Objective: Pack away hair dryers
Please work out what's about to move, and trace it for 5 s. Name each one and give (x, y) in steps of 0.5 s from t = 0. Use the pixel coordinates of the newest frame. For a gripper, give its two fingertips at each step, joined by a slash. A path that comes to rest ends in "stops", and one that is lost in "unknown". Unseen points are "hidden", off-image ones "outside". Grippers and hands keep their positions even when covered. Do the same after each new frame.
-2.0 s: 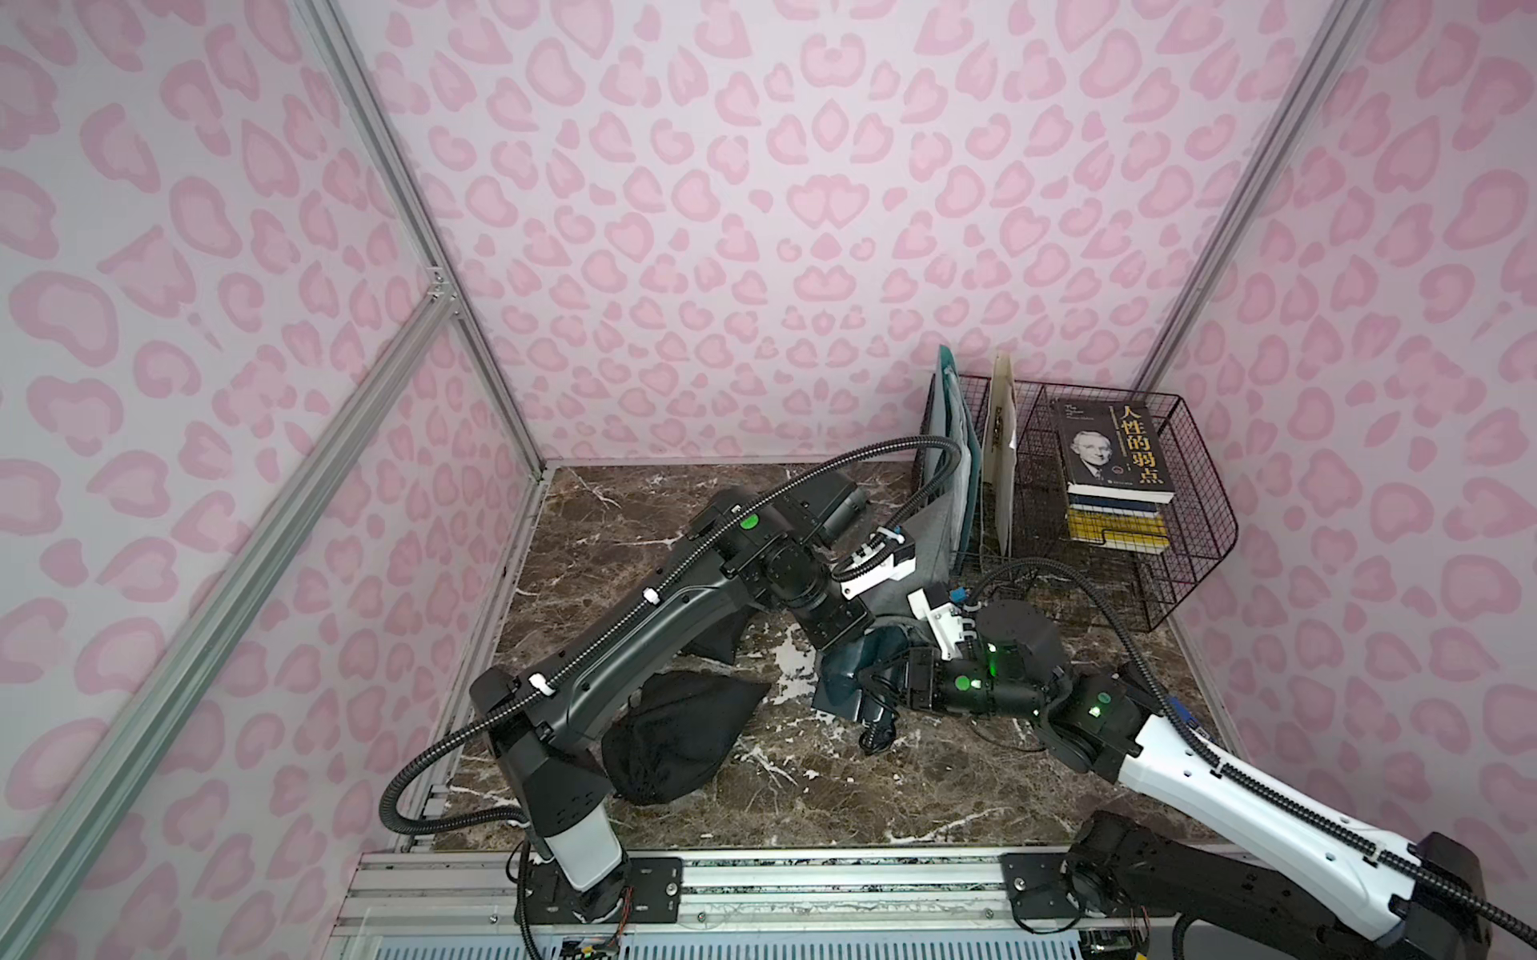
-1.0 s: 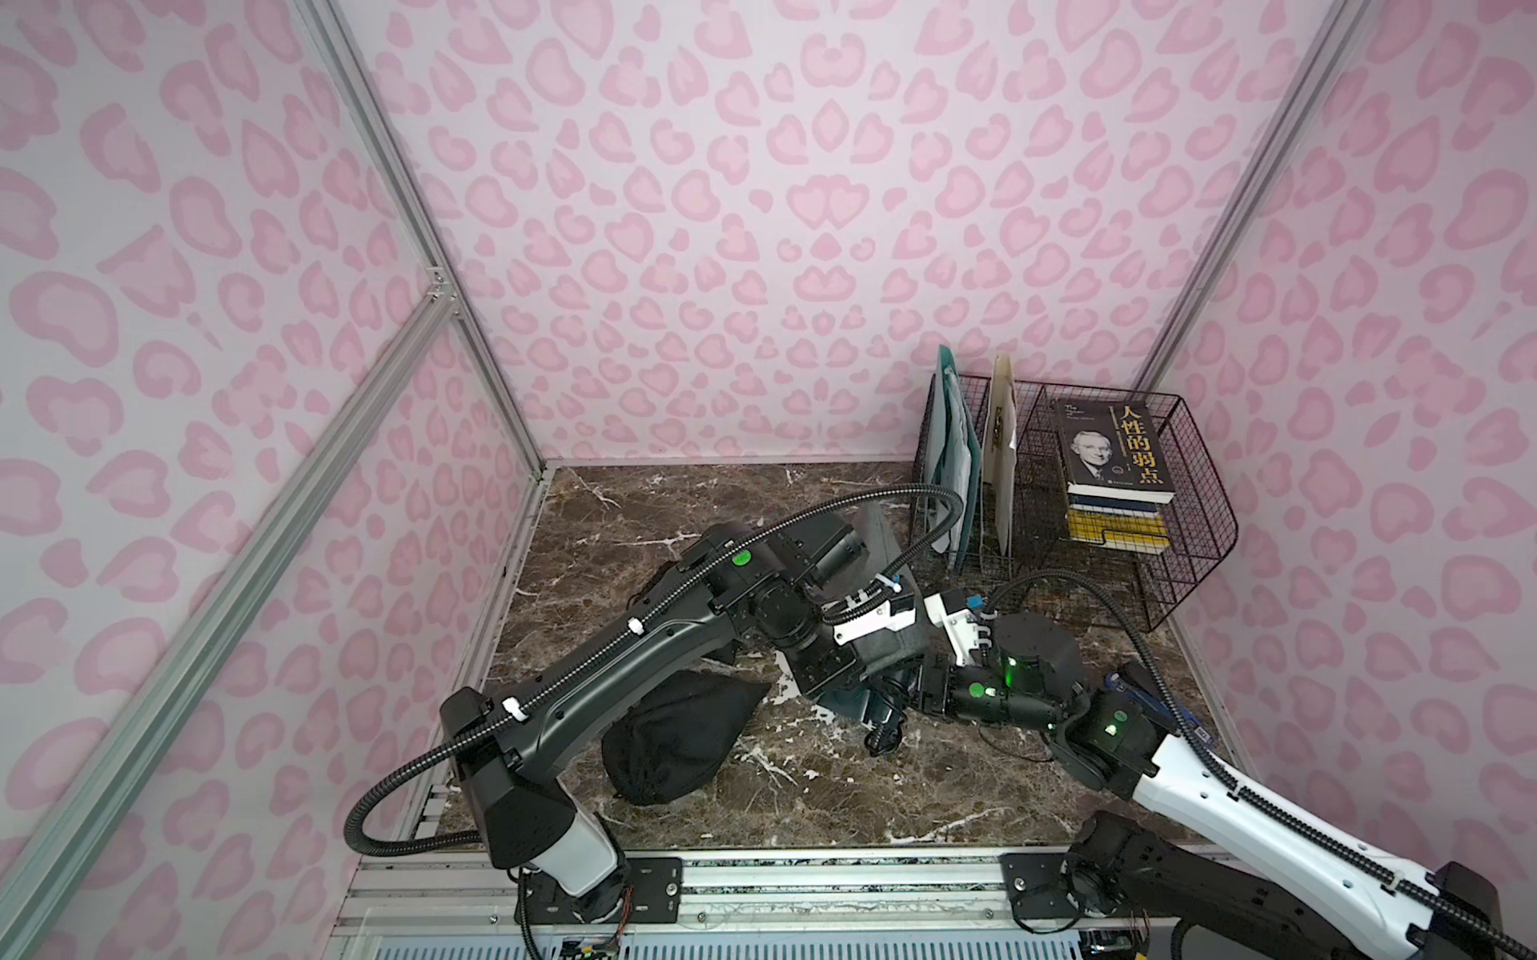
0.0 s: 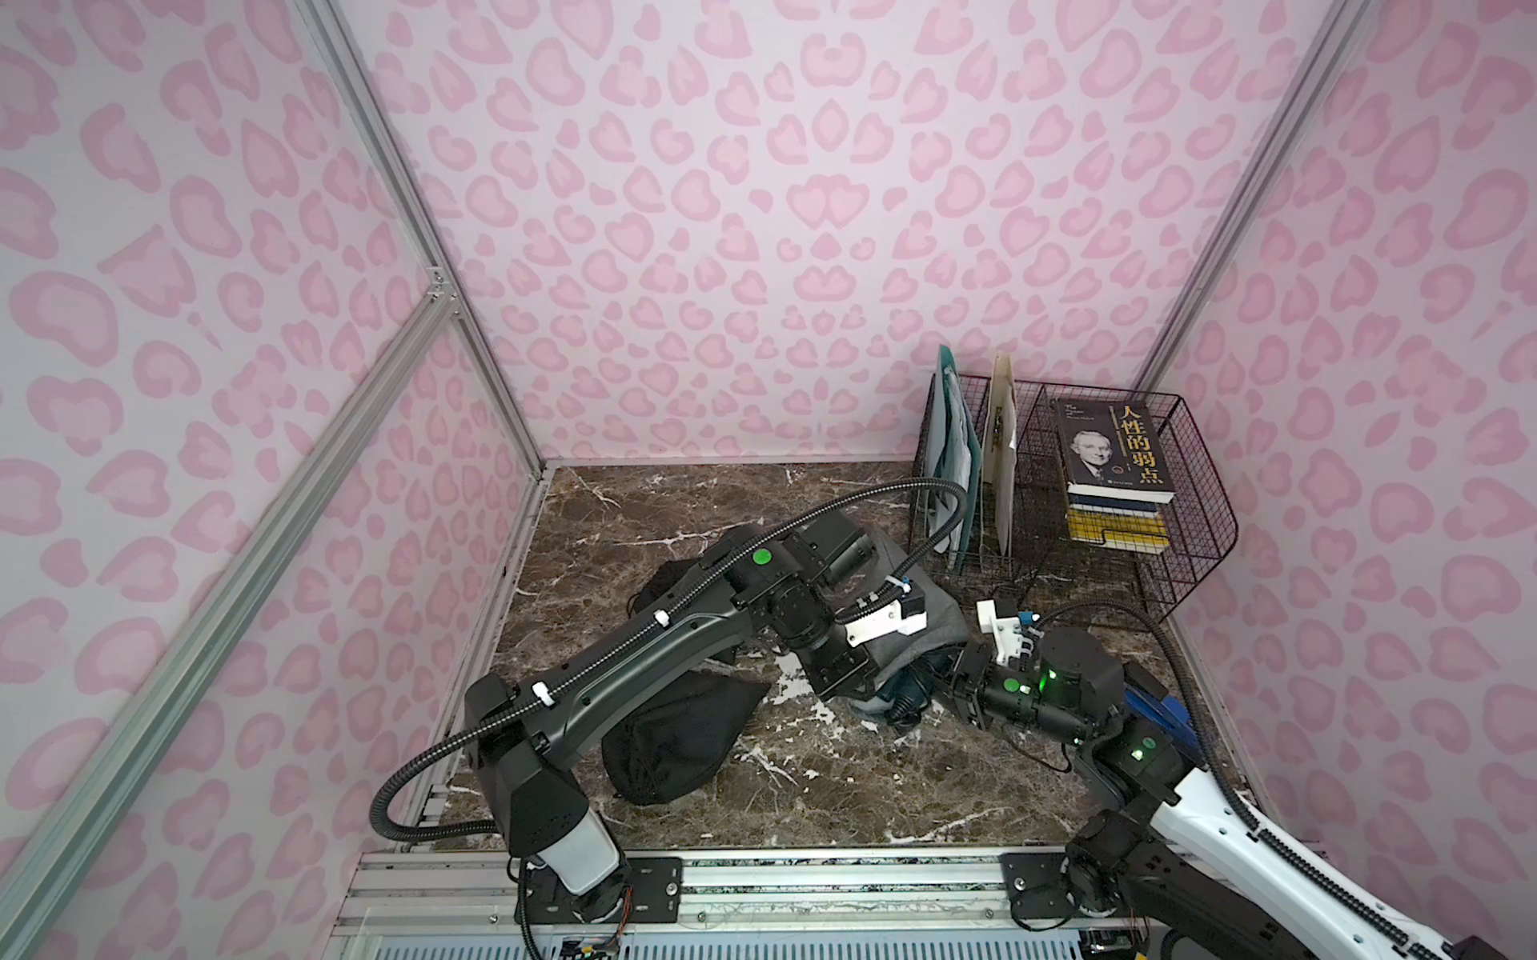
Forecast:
grey drawstring bag: (908, 634) (893, 634) (874, 638) (841, 658) (839, 658) (837, 658) (836, 658) (836, 658) (836, 660) stops
dark teal hair dryer: (896, 682) (891, 662) (877, 655) (872, 650) (865, 650) (857, 650) stops
left gripper: (865, 698)/(874, 691) (869, 686)/(879, 679) (869, 677)/(879, 670) (857, 638)/(867, 631) (851, 630)/(860, 624) (845, 622)/(853, 617) (838, 614)/(845, 610) (838, 614)/(845, 610) (838, 615)/(845, 610) (838, 617)/(845, 612) (828, 623)/(835, 618)
right gripper: (920, 670)/(915, 686) (903, 653)/(903, 672) (881, 636)/(884, 655) (877, 624)/(879, 643) (876, 645)/(877, 661) (875, 666)/(874, 678) (874, 686)/(872, 696) (878, 690)/(876, 699) (881, 691)/(879, 698) (877, 679)/(875, 686) (879, 665)/(877, 672)

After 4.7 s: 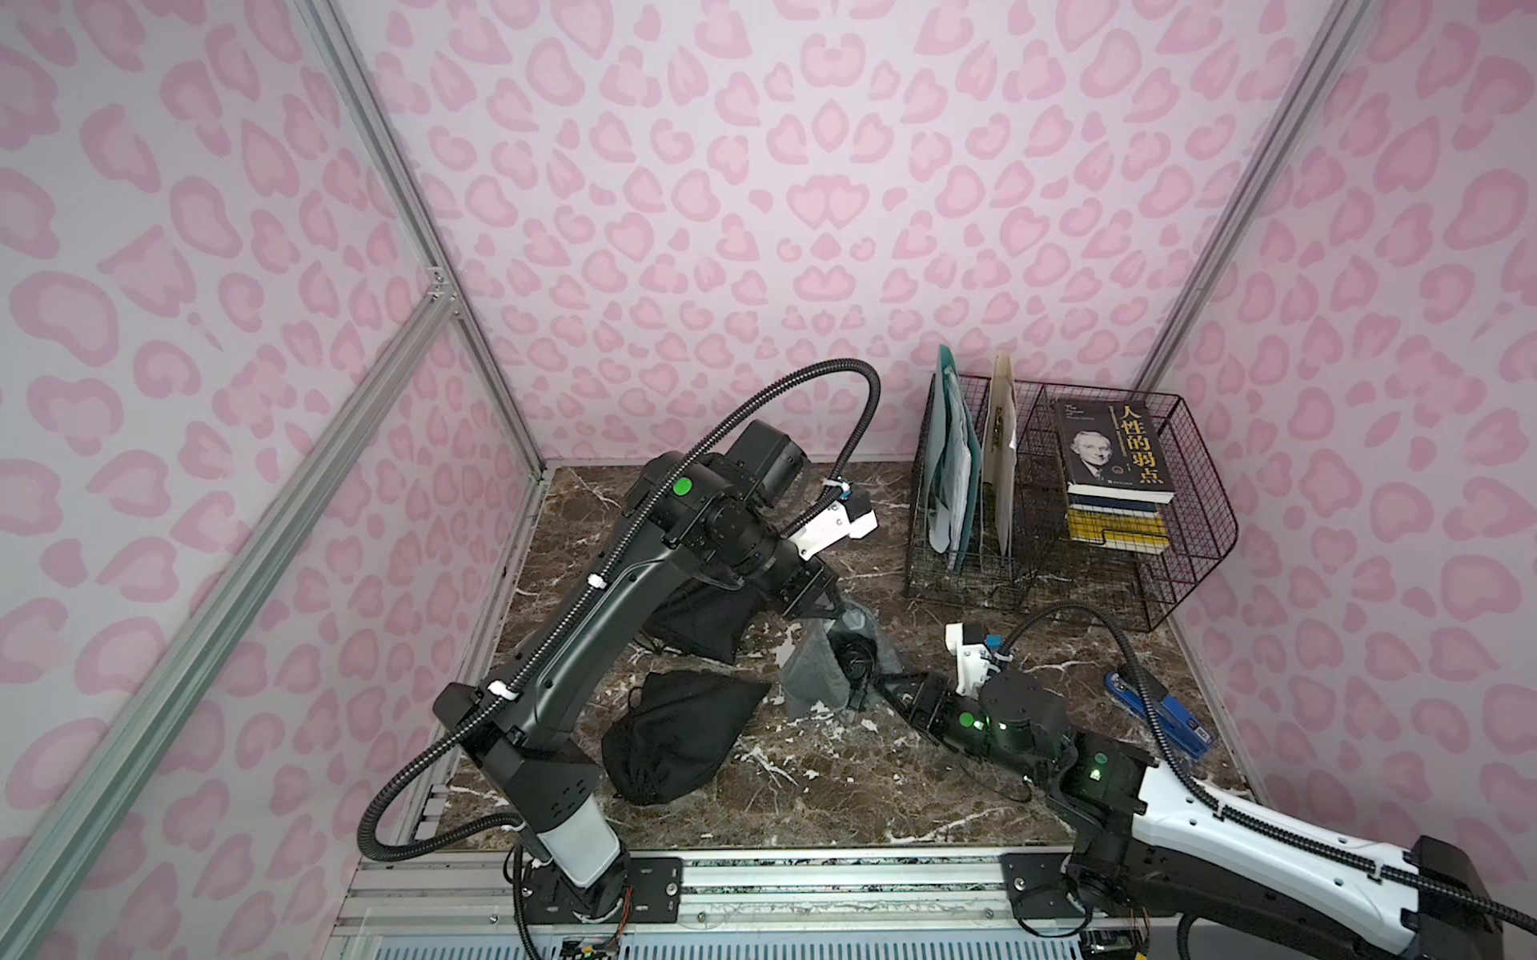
grey drawstring bag: (836, 662) (851, 671) (842, 668) (816, 658) (802, 662) (807, 660) (821, 679) (816, 684) stops
dark teal hair dryer: (850, 660) (848, 655) (834, 645) (812, 631) (804, 636) (816, 646) (821, 667) (821, 684) stops
left gripper: (838, 617)/(845, 612) (821, 627)/(828, 622) (800, 614)/(807, 609) (776, 586)/(783, 581) (795, 581)/(802, 576) (814, 602)/(821, 598) (816, 634)/(824, 629) (807, 643)/(814, 638) stops
right gripper: (874, 679)/(872, 686) (883, 655)/(880, 662) (872, 640)/(870, 647) (848, 631)/(848, 638) (824, 660)/(824, 667) (836, 655)/(836, 665) (896, 629)/(893, 638) (874, 631)/(872, 643) (855, 639)/(855, 654) (847, 651)/(847, 669) (841, 646)/(841, 670)

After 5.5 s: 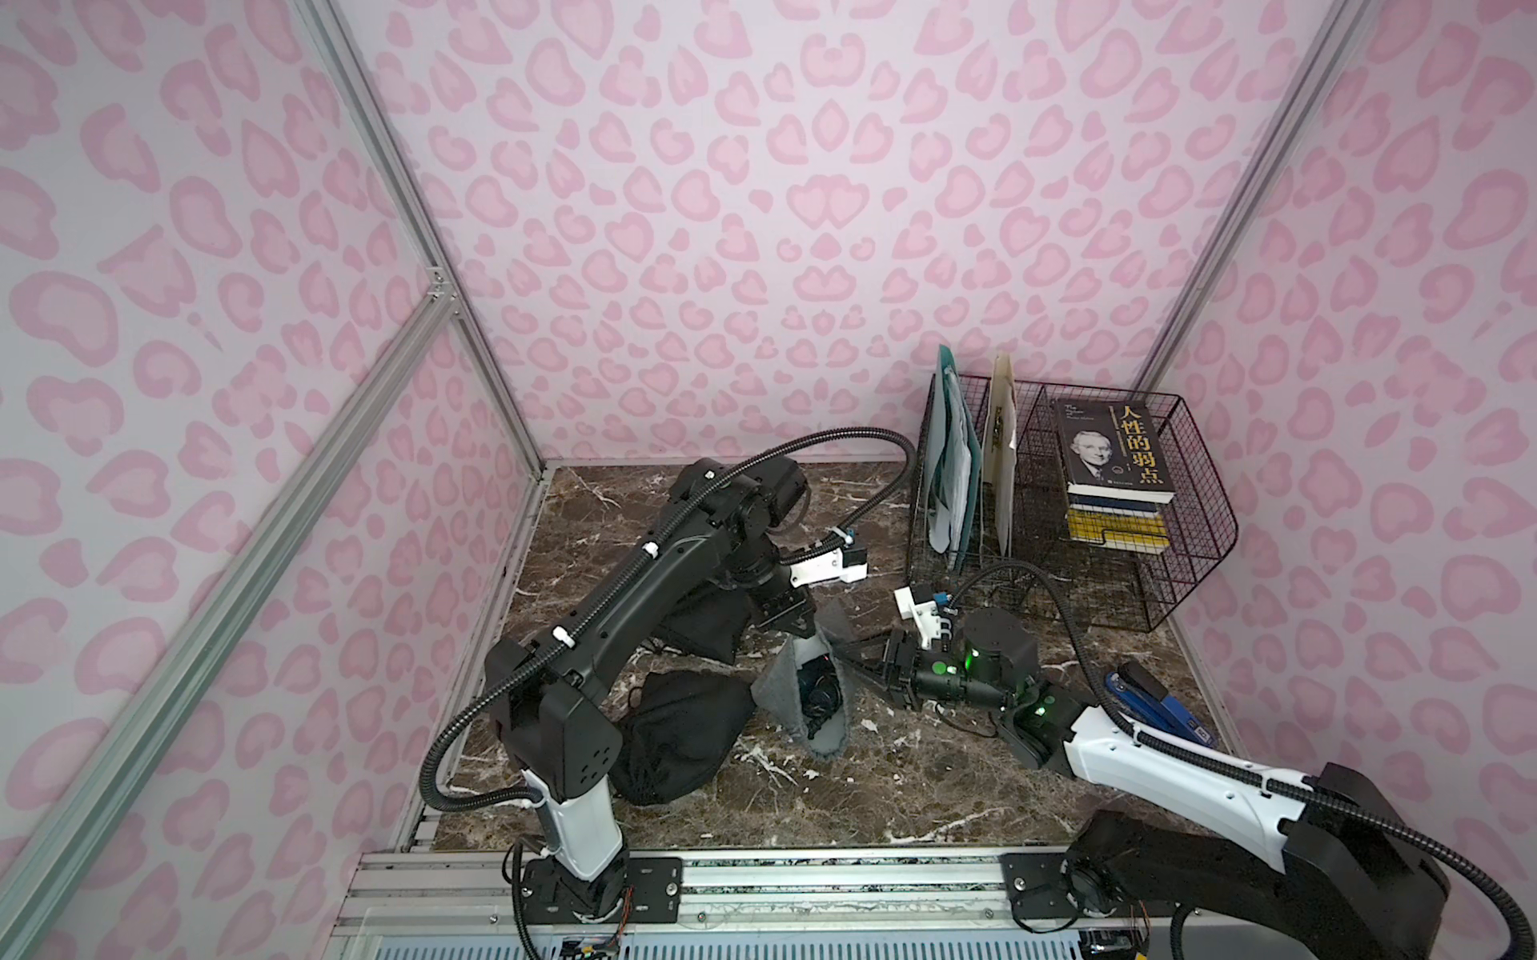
grey drawstring bag: (807, 686) (804, 686) (804, 686) (809, 684) (808, 684) (807, 684) (807, 684) (805, 686) (808, 681) (812, 664) (804, 654)
left gripper: (804, 641)/(812, 636) (804, 641)/(812, 636) (802, 643)/(809, 638) (804, 638)/(812, 634) (806, 638)/(813, 634) (807, 638)/(814, 634) (807, 638)/(814, 634) (805, 642)/(812, 638) (808, 637)/(815, 632) (826, 612)/(833, 608) (807, 599)/(814, 594)
right gripper: (838, 643)/(838, 665) (831, 638)/(831, 658) (831, 636)/(831, 650) (862, 650)/(860, 662) (853, 646)/(851, 663) (845, 642)/(842, 665) (833, 638)/(833, 660) (831, 630)/(831, 646) (843, 621)/(840, 630) (857, 611)/(854, 621) (836, 596)/(835, 606)

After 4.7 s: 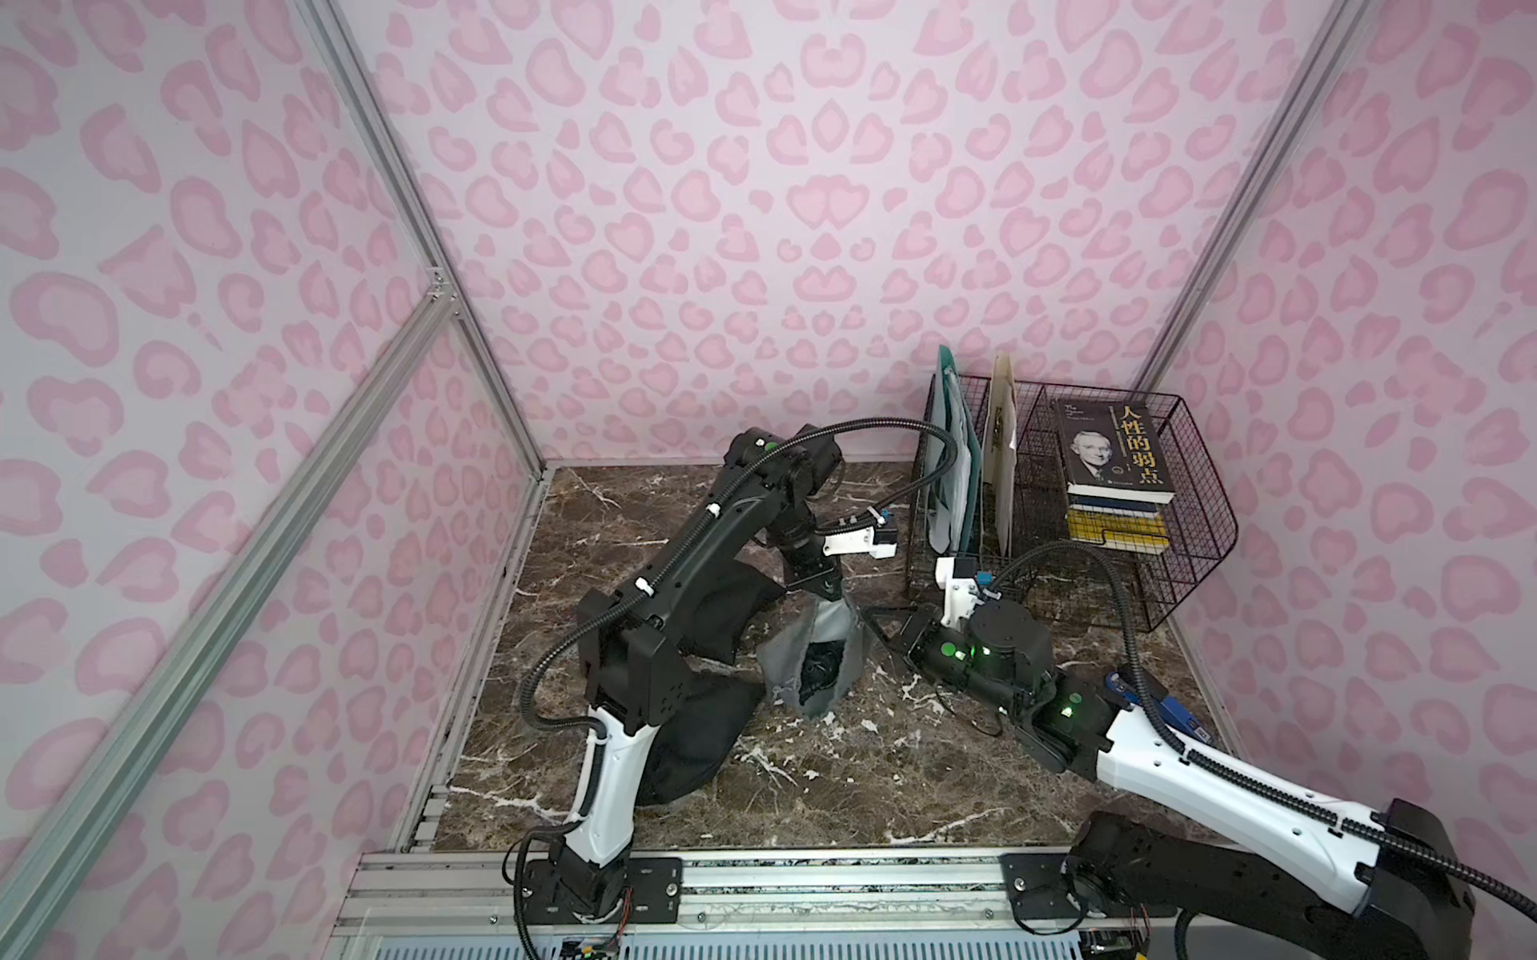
grey drawstring bag: (814, 658) (797, 652) (779, 646) (767, 648) (775, 644) (785, 636) (793, 636) stops
dark teal hair dryer: (819, 667) (791, 666) (763, 665) hidden hidden hidden hidden hidden hidden hidden hidden
left gripper: (833, 602)/(841, 598) (789, 597)/(796, 592) (745, 591)/(752, 586) (717, 620)/(729, 610) (673, 669)/(689, 655) (684, 662)/(704, 648) (708, 655)/(725, 639) (719, 651)/(734, 637) (723, 656)/(737, 641) (722, 665)/(736, 649) (723, 667)/(736, 654)
right gripper: (862, 607)/(860, 617) (819, 589)/(818, 598) (776, 570)/(776, 580) (784, 564)/(786, 573) (824, 542)/(824, 549) (845, 538)/(845, 545) (847, 543)/(847, 550) (843, 548)/(843, 555) (839, 546)/(839, 553) (838, 539)/(838, 546) (838, 533)/(838, 540)

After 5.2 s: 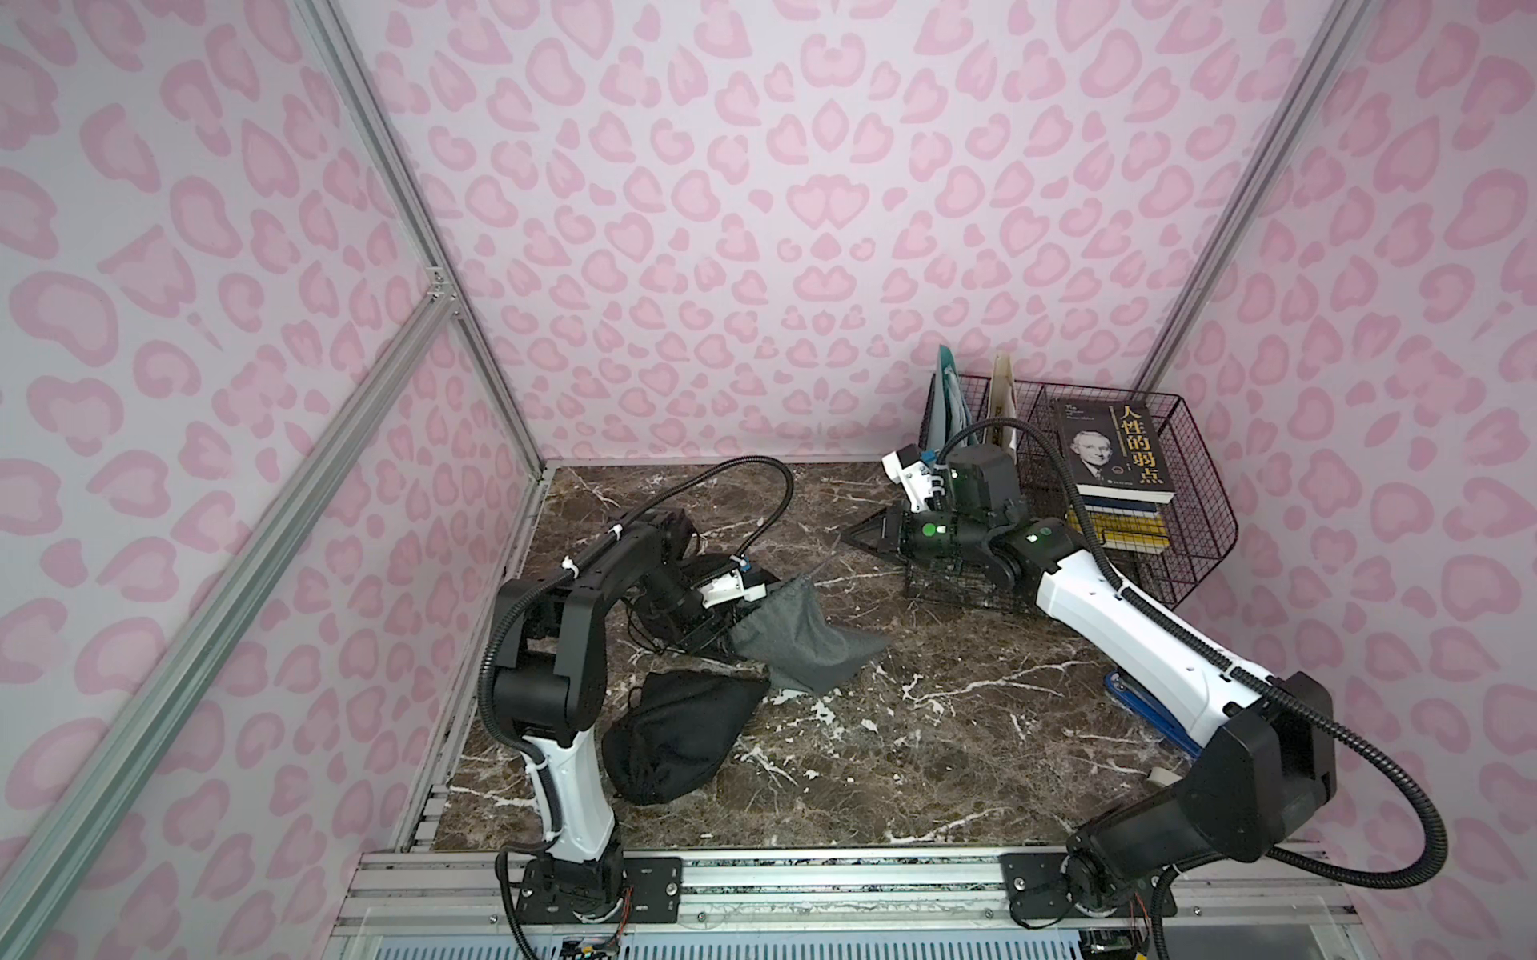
grey drawstring bag: (800, 636) (800, 636) (801, 636) (805, 635) (811, 634) (814, 635) (805, 626) (787, 603) (798, 579) (810, 580) (822, 583)
left gripper: (725, 665)/(737, 653) (725, 665)/(735, 655) (721, 668)/(729, 661) (718, 666)/(725, 661) (711, 648)/(719, 644) (690, 615)/(697, 610) (664, 573)/(672, 569) (652, 523)/(659, 520) (645, 472)/(652, 470) (637, 474)/(645, 472) (634, 486)/(642, 483)
right gripper: (838, 533)/(838, 540) (843, 530)/(843, 538) (846, 527)/(846, 535) (848, 526)/(848, 533) (850, 527)/(850, 534) (851, 531)/(851, 538) (863, 538)/(862, 546) (910, 546)/(908, 553) (993, 551)/(990, 558) (1043, 571)/(1041, 578) (1060, 582)/(1058, 589)

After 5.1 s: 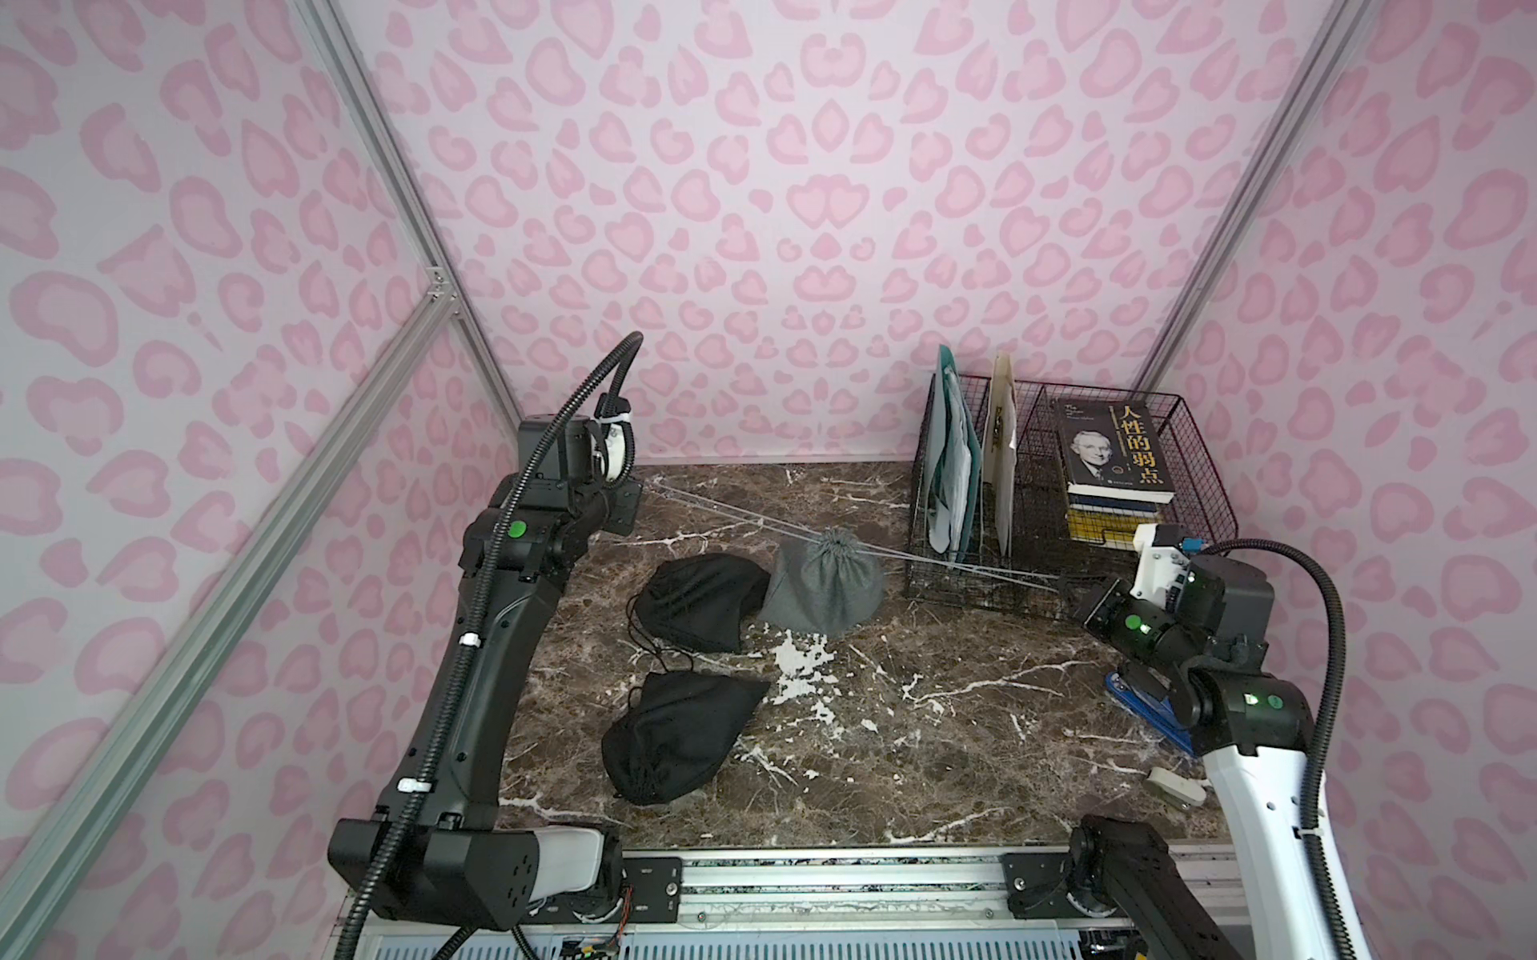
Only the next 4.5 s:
grey drawstring bag: (824, 583) (808, 619) (800, 595) stops
left gripper: (634, 487)/(641, 485) (625, 501)/(632, 498) (631, 546)/(638, 544) (656, 597)/(670, 588) (661, 621)/(695, 595) (661, 638)/(706, 607) (647, 643)/(693, 638) (634, 632)/(682, 638) (632, 615)/(680, 625) (625, 601)/(673, 611)
right gripper: (1061, 583)/(1059, 590) (998, 563)/(996, 570) (871, 548)/(871, 555) (795, 563)/(797, 572) (800, 577)/(810, 599) (902, 588)/(914, 641) (1028, 613)/(1019, 667) (1057, 612)/(1041, 658) (1032, 596)/(1018, 640) (1015, 588)/(1007, 629)

